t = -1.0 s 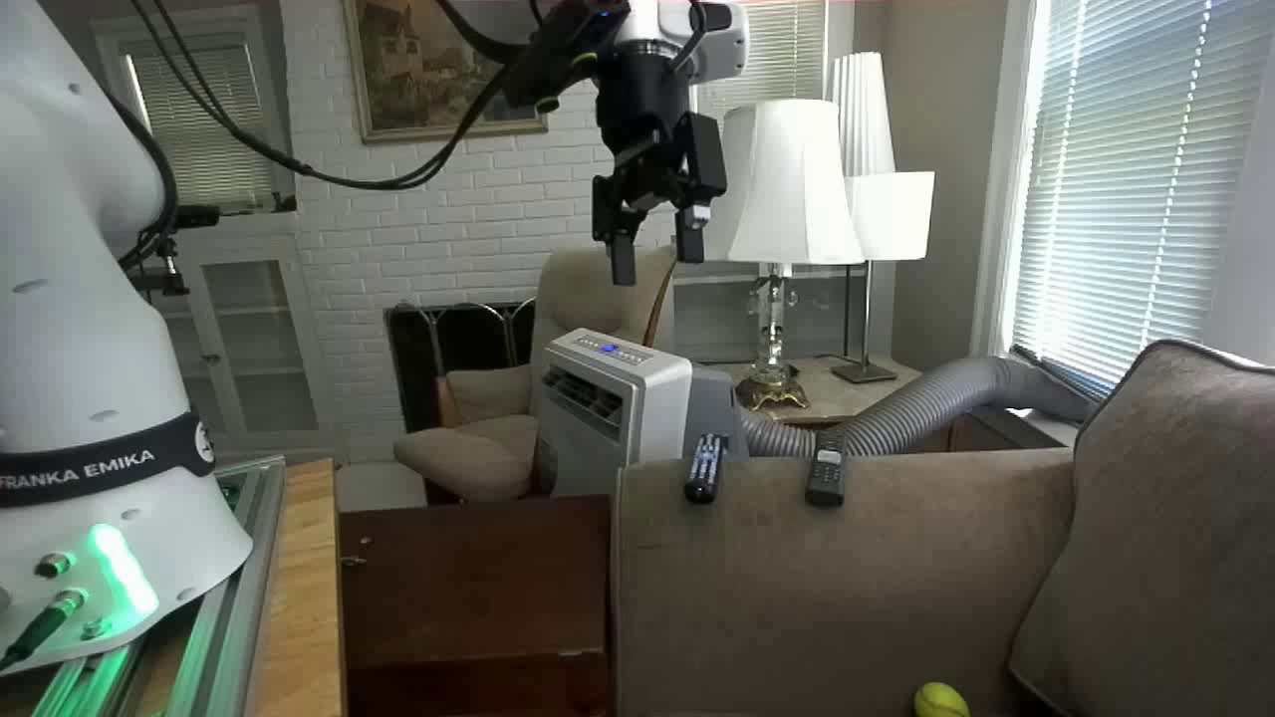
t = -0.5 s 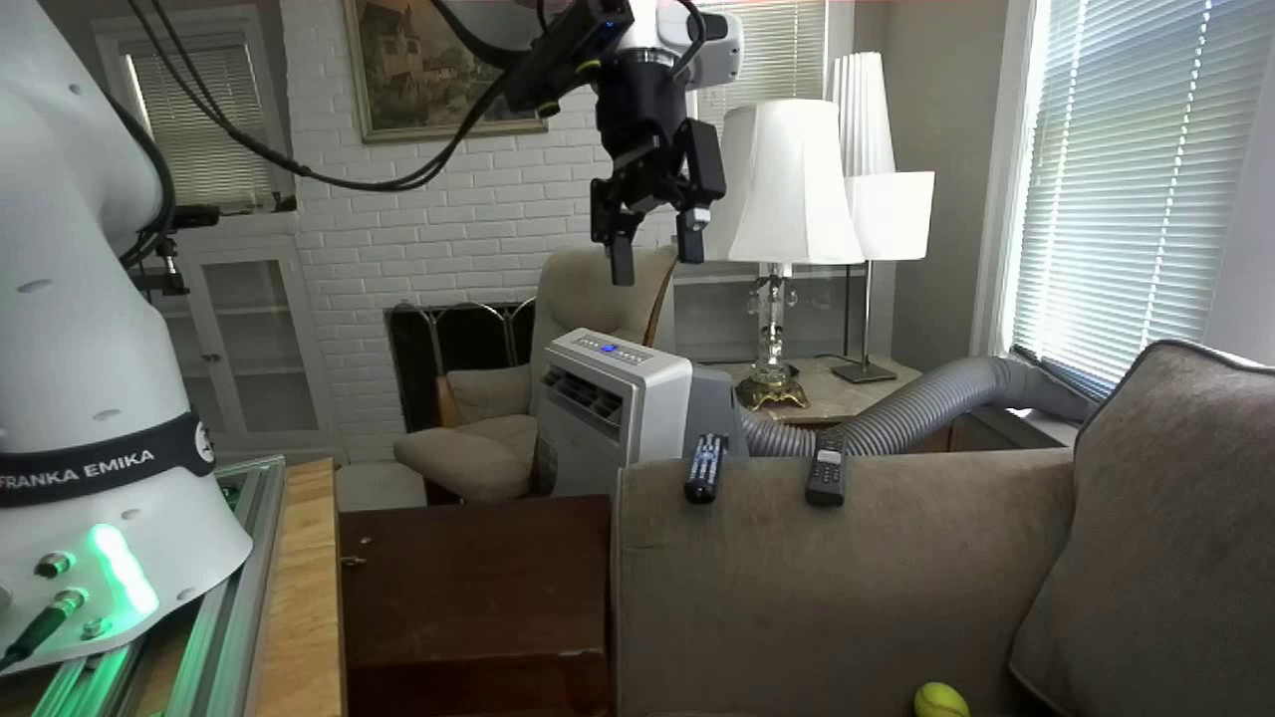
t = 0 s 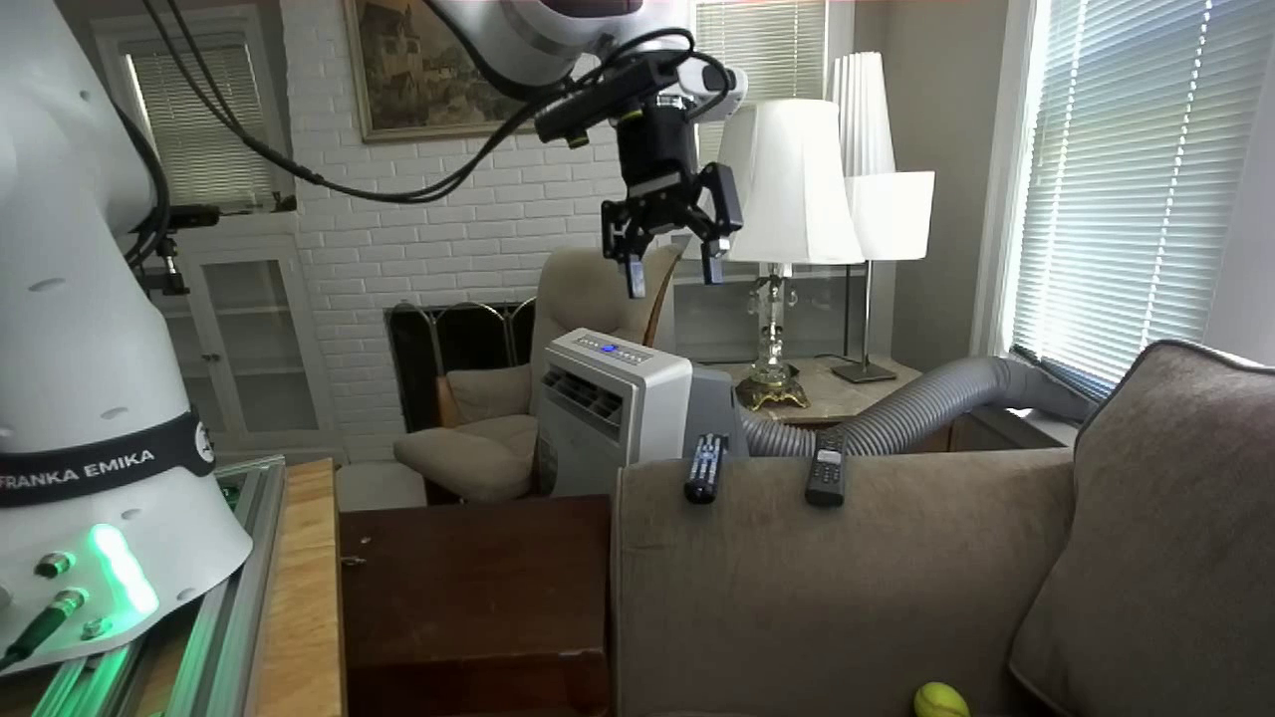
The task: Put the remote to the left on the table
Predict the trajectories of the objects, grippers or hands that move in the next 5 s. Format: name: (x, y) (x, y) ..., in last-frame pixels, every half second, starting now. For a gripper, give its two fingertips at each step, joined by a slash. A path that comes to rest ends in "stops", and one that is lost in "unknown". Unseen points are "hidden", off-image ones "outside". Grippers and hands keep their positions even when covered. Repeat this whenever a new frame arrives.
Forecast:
long black remote control: (705, 468) (705, 468) (705, 468) (705, 468) (705, 468) (705, 468) (705, 468) (705, 468) (704, 463) (696, 422) (632, 377)
gripper: (715, 283)/(644, 298) (734, 329)/(665, 330) (744, 371)/(685, 375) (738, 416)/(684, 416) (746, 434)/(694, 432) (747, 448)/(695, 445) (743, 454)/(691, 452) (734, 470)/(685, 469) (723, 473)/(693, 473) (726, 428)/(694, 428) (647, 384)/(612, 380)

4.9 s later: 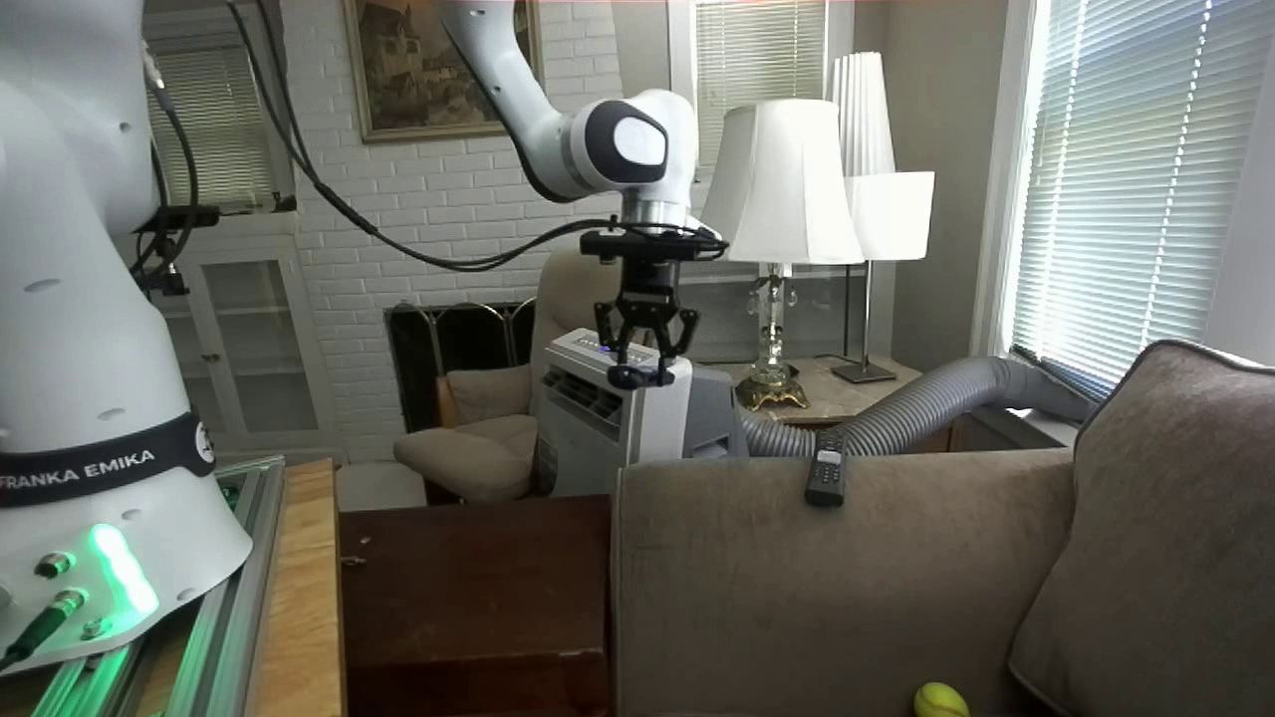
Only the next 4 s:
long black remote control: (640, 376) (582, 378) (569, 408) (557, 457) (542, 518) (540, 538) stops
gripper: (662, 386)/(626, 382) (610, 386)/(575, 382) (609, 398)/(574, 394) (557, 471)/(527, 470) (562, 520)/(533, 522) (557, 541)/(529, 545) (560, 539)/(522, 544) (567, 503)/(515, 505) (575, 413)/(522, 410)

